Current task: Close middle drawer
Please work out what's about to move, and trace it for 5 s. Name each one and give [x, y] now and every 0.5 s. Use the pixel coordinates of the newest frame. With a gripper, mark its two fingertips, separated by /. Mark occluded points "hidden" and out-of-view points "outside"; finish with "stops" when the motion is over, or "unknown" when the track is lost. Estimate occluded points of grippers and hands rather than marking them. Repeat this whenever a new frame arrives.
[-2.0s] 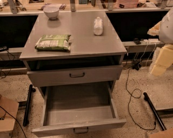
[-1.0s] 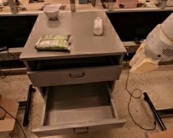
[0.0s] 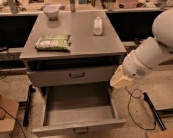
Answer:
robot gripper: [112, 86]/[111, 83] [108, 93]/[106, 91] [106, 104]/[105, 101] [106, 116]/[105, 114] [105, 127]/[104, 125] [103, 131]/[102, 129] [100, 135]/[98, 133] [98, 135]/[97, 132] [98, 134]/[96, 132] [98, 134]/[96, 131] [98, 130]/[96, 128]

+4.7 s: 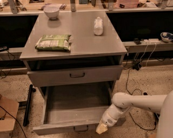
gray drawer with black handle: [79, 108] [79, 106] [79, 106] [79, 104] [78, 102] [78, 100] [78, 98] [78, 98] [78, 98] [78, 97] [78, 96]
robot gripper: [98, 133]/[96, 131] [97, 130]/[95, 128] [96, 129]/[94, 127] [95, 127]/[93, 125] [94, 124]/[92, 122] [93, 120]/[91, 118] [93, 117]/[91, 115] [93, 116]/[91, 114] [93, 115]/[91, 113] [93, 115]/[91, 113] [93, 114]/[91, 112]

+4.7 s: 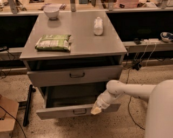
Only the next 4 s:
gray drawer with black handle: [78, 96] [78, 96] [78, 95] [78, 94] [78, 94] [78, 93] [78, 92] [78, 92] [78, 91]
robot gripper: [93, 114]/[91, 112] [93, 113]/[91, 112] [93, 112]/[91, 110] [94, 111]/[92, 109] [93, 111]/[91, 109] [92, 110]/[91, 108] [92, 109]/[90, 107] [92, 107]/[90, 106] [92, 106]/[90, 104]

